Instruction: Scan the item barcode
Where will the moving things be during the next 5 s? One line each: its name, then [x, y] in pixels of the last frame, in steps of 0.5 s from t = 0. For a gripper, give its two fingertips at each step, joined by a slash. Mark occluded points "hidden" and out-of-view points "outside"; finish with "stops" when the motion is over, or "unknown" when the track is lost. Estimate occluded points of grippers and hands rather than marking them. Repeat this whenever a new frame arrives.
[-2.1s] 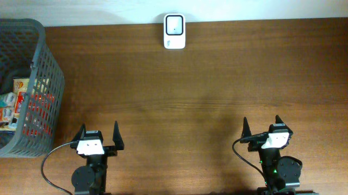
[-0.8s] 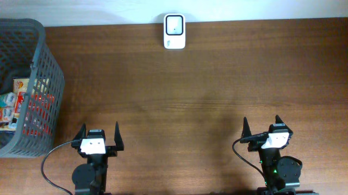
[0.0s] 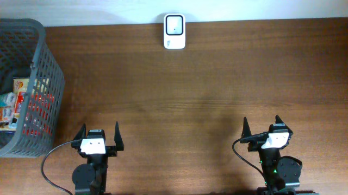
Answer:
red snack bag: [39, 114] [39, 114] [39, 114] [39, 114] [40, 111] [45, 69] [51, 26] [130, 46] [181, 88] stops
robot's left gripper: [86, 125]/[115, 123] [104, 115]/[138, 133] [78, 42]/[116, 55] outside [18, 112]/[38, 102] [35, 109]/[35, 109] outside [154, 50]/[155, 51] [165, 77]/[188, 81] outside [9, 106]/[32, 101]

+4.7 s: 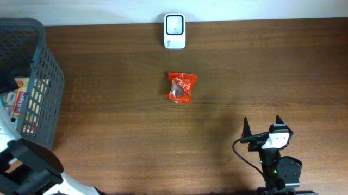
red snack bag: [181, 88] [181, 88] [181, 88] [181, 88] [192, 89] [204, 91] stops
yellow snack bag with blue edges: [25, 106] [25, 106] [11, 90] [90, 68] [162, 77] [175, 93] stops
small orange tissue pack: [6, 114] hidden [5, 116] [8, 120] [10, 122] [10, 122] [10, 122] [10, 122] [10, 122] hidden hidden
robot's left gripper: outside/[7, 88] [25, 107]/[48, 103] [29, 111]/[29, 111] [81, 18]/[81, 18] [171, 98]/[172, 98] [132, 68]/[161, 62] [114, 66]/[143, 59] [109, 61]/[139, 56] outside [11, 124]/[20, 111] [16, 96]/[16, 96]

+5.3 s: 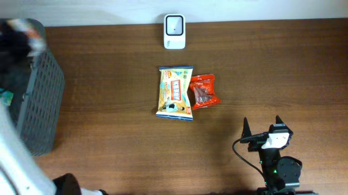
small orange tissue pack: [30, 36] [194, 90] stops
robot's left gripper: [31, 36]/[31, 36] [194, 88]/[198, 89] [115, 58]/[143, 53] [93, 58]/[120, 50] stops

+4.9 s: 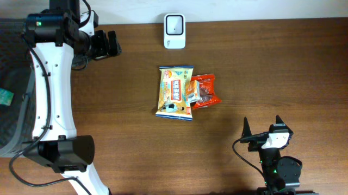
small orange tissue pack: [193, 91] [193, 91] [193, 91] [193, 91] [193, 91] [193, 91] [193, 91] [193, 91] [193, 91] [192, 99] [192, 99]
small teal tissue pack: [5, 97] [5, 97] [5, 97] [5, 97] hidden [5, 97] hidden hidden [111, 19] [181, 100] [181, 100]
robot's left gripper: [93, 58]/[120, 50] [93, 58]/[120, 50] [93, 58]/[120, 50] [93, 58]/[120, 50] [97, 30]/[123, 26] outside outside/[13, 89] [0, 96]/[0, 96] [102, 18]/[102, 18] [164, 73]/[189, 75] [90, 81]/[117, 69]
robot's right gripper: [246, 118]/[275, 116] [246, 118]/[275, 116] [246, 118]/[275, 116] [246, 118]/[275, 116] [246, 118]/[275, 116] [246, 118]/[275, 116] [246, 118]/[275, 116] [246, 118]/[275, 116] [246, 118]/[275, 116] [246, 118]/[275, 116] [229, 126]/[251, 115]

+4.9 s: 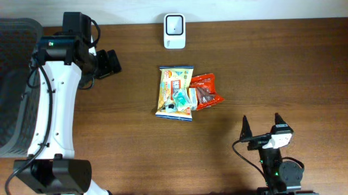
red snack bag: [205, 92] [205, 92] [203, 93] [195, 33] [173, 11] [278, 50] [340, 74] stops
yellow snack bag with blue edges: [175, 93] [175, 93] [174, 94] [167, 92] stops
small orange tissue pack: [192, 99] [192, 99] [190, 100] [195, 102] [195, 102] [195, 102] [195, 102] [199, 90] [197, 44] [184, 20] [216, 35]
small teal tissue pack: [181, 100] [181, 100] [178, 100] [174, 99] stops
robot's right gripper: [246, 117]/[275, 114] [237, 87]/[265, 75] [195, 92]/[211, 96] [198, 34]/[198, 34] [177, 8]/[177, 8] [345, 60]/outside [228, 67]/[243, 75] [196, 108]/[196, 108] [204, 67]/[204, 67] [179, 27]/[180, 26] [290, 39]/[290, 39]

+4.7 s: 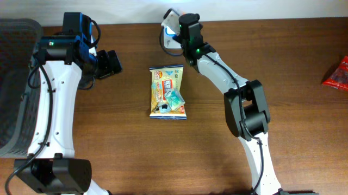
yellow snack bag with blue edges: [167, 92] [167, 92] [167, 92] [167, 92] [182, 97] [188, 100] [188, 100] [188, 100] [185, 100] [177, 99] [183, 66]
small orange tissue pack: [179, 18] [240, 46] [301, 73] [318, 81] stops
small teal tissue pack: [174, 99] [174, 99] [174, 99] [174, 99] [182, 84] hidden hidden hidden [328, 96] stops
robot's right gripper: [184, 17]/[184, 17] [332, 75]/[337, 77] [230, 62]/[251, 68] [171, 94]/[181, 89] [183, 74]/[183, 74] [178, 48]/[178, 48] [179, 18]/[179, 18] [342, 63]/[347, 67] [242, 65]/[259, 73] [190, 104]/[190, 104] [188, 68]/[188, 69]

